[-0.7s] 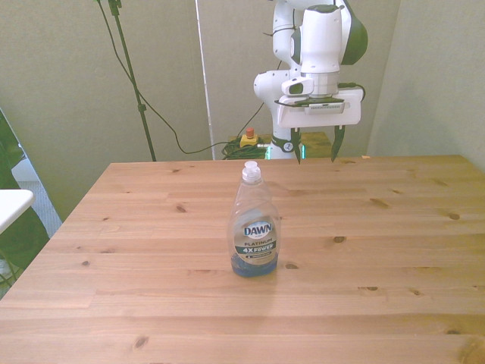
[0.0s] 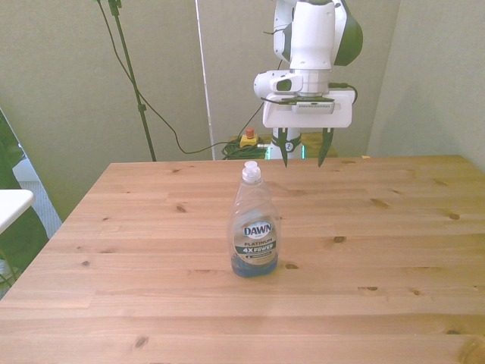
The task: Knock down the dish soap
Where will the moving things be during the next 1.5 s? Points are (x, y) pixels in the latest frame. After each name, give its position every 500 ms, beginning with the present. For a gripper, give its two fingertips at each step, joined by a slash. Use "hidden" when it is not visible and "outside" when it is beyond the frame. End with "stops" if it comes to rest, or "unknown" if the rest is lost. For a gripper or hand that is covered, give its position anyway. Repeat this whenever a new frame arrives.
robot gripper: (286, 168)/(319, 167) (271, 180)/(292, 179) (256, 192)/(264, 191) (249, 213)/(254, 213)

